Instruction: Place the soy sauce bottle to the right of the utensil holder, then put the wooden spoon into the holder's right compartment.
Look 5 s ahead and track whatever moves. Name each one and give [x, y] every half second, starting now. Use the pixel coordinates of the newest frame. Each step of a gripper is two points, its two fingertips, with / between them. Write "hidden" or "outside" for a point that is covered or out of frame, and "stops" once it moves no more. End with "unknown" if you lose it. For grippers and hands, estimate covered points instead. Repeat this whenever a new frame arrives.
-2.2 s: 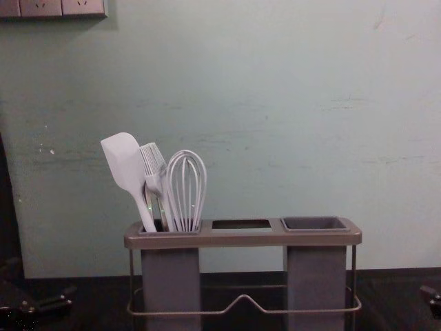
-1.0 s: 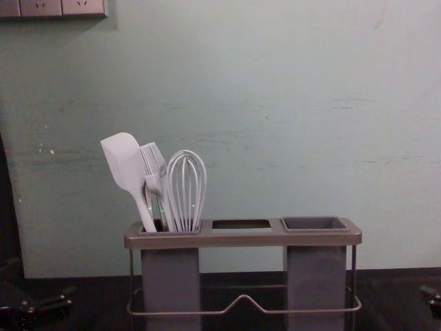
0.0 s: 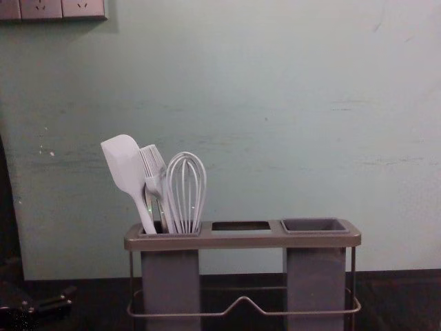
right gripper: outside outside outside outside [408, 308]/[440, 284] [408, 305]/[440, 281] [423, 308]/[440, 285] [435, 298]/[440, 277] outside outside outside

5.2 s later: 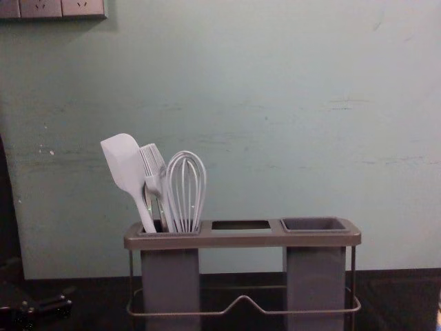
soy sauce bottle with red cap: [440, 292] [431, 283] [418, 285] [402, 279] [393, 281] [386, 282] [385, 281] [385, 285] stops
right gripper: outside [413, 216]/[438, 210] [400, 222]/[424, 217] [385, 218]/[409, 212] [375, 221]/[400, 216] [369, 224]/[393, 218] [367, 224]/[392, 218] [364, 223]/[393, 215] [354, 237]/[389, 220] [343, 255]/[384, 228] outside

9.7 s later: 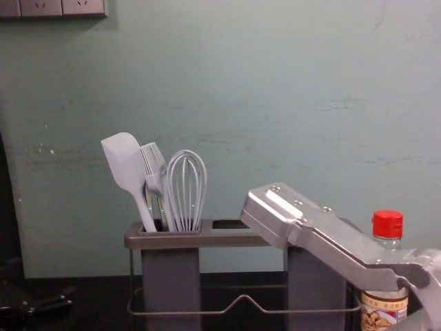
wooden spoon: hidden hidden hidden hidden hidden hidden hidden [428, 330] [436, 326] [437, 312] [439, 253]
right gripper: outside outside outside outside outside outside outside [370, 314]/[395, 306] [385, 297]/[410, 289] [387, 281]/[412, 274] [397, 212]/[423, 208]

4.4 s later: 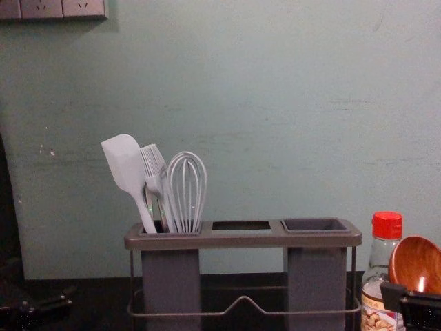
wooden spoon: [436, 324] [438, 265] [440, 206] [440, 149] [440, 110] [418, 99] [374, 92] [330, 99] [304, 113] [298, 134] [298, 172]
right gripper: [385, 295]/[410, 288] [395, 226]/[421, 221] [405, 157]/[431, 154] [413, 87]/[439, 87] [396, 41]/[422, 43] [364, 29]/[391, 31] [328, 24]/[355, 27] [290, 37]/[318, 39] [267, 56]/[295, 57] [261, 79]/[289, 79] [261, 119]/[290, 117]

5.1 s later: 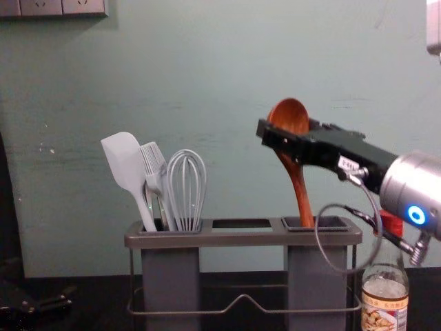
wooden spoon: [298, 180] [301, 203] [304, 221] [300, 225] [296, 228] stops
right gripper: [261, 128]/[290, 126] [267, 144]/[309, 138] [277, 157]/[330, 148] [303, 159]/[362, 147] [329, 160]/[394, 147] [374, 219]/[440, 197] outside outside [412, 245]/[440, 224] stops

